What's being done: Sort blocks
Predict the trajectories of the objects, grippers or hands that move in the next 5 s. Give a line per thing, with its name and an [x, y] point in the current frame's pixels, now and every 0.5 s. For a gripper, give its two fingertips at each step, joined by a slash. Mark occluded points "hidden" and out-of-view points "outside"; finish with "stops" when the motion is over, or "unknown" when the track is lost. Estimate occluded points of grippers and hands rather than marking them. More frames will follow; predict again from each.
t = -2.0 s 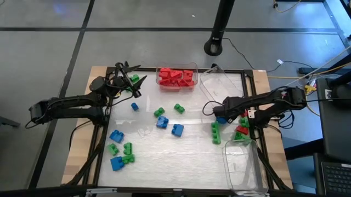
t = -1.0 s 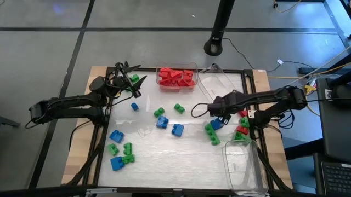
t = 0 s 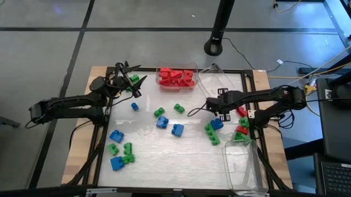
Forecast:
small clear container: [217, 86] [215, 86] [213, 85] [211, 85] [209, 85] stops
robot's right gripper: [221, 108]/[221, 102] [213, 105]/[213, 105] [207, 107]/[207, 107] [201, 106]/[201, 106] [199, 104]/[199, 104] [202, 109]/[202, 103] [224, 110]/[227, 102] [235, 115]/[240, 108] [238, 112]/[243, 106] [240, 111]/[243, 106] [241, 109]/[242, 108]

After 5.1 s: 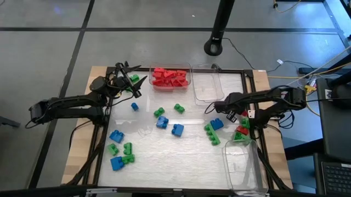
red block: [243, 112] hidden hidden hidden [183, 81] stops
robot's right gripper: [241, 108]/[242, 108] [235, 106]/[235, 106] [205, 89]/[205, 89] [177, 71]/[177, 71] [176, 67]/[177, 66] [178, 73]/[181, 65] [185, 75]/[187, 67] [217, 107]/[219, 98] [237, 132]/[240, 124] [241, 136]/[245, 129] [238, 132]/[242, 125]

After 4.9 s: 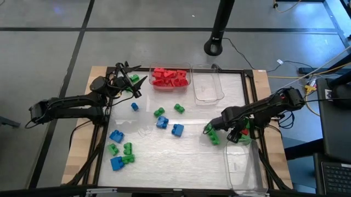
red block: [243, 130] [243, 130] [239, 130] [232, 126] [225, 122] [222, 121] hidden hidden hidden hidden hidden
green block: hidden [237, 136] [234, 135] [226, 133] [219, 130] stops
robot's right gripper: [240, 135]/[244, 127] [240, 131]/[244, 125] [236, 134]/[241, 128] [226, 129]/[230, 123] [225, 123]/[229, 116] [225, 124]/[226, 117] [225, 125]/[226, 118] [225, 123]/[225, 117] [216, 116]/[216, 110] [189, 90]/[191, 83] [176, 74]/[178, 67]

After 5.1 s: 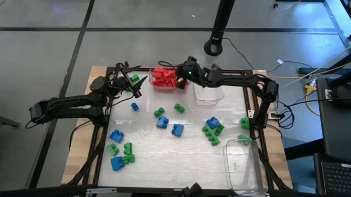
robot's right gripper: [175, 73]/[179, 65] [175, 77]/[180, 66] [195, 117]/[197, 103] [213, 137]/[214, 125] [217, 136]/[219, 124] [221, 134]/[222, 128] [219, 131]/[221, 126] [218, 133]/[220, 128] [219, 130]/[220, 129] [215, 126]/[216, 125] [208, 101]/[208, 100]

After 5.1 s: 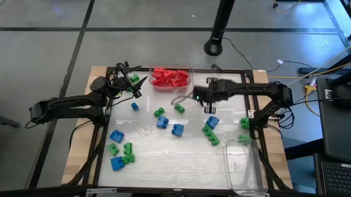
robot's right gripper: [208, 97]/[208, 96] [204, 88]/[205, 85] [202, 102]/[203, 92] [203, 128]/[205, 118] [209, 139]/[214, 131] [207, 138]/[213, 130] [208, 137]/[214, 130] [209, 133]/[212, 128] [210, 133]/[212, 129] [211, 131]/[211, 131] [208, 130]/[208, 130]

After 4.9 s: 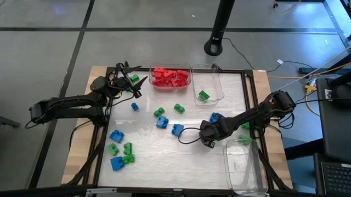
robot's right gripper: [209, 131]/[209, 130] [202, 121]/[203, 120] [201, 98]/[201, 98] [202, 85]/[203, 85] [199, 92]/[202, 86] [183, 100]/[185, 93] [177, 108]/[178, 100] [177, 113]/[180, 102] [178, 113]/[180, 106] [179, 112]/[179, 108] [179, 104]/[180, 100]

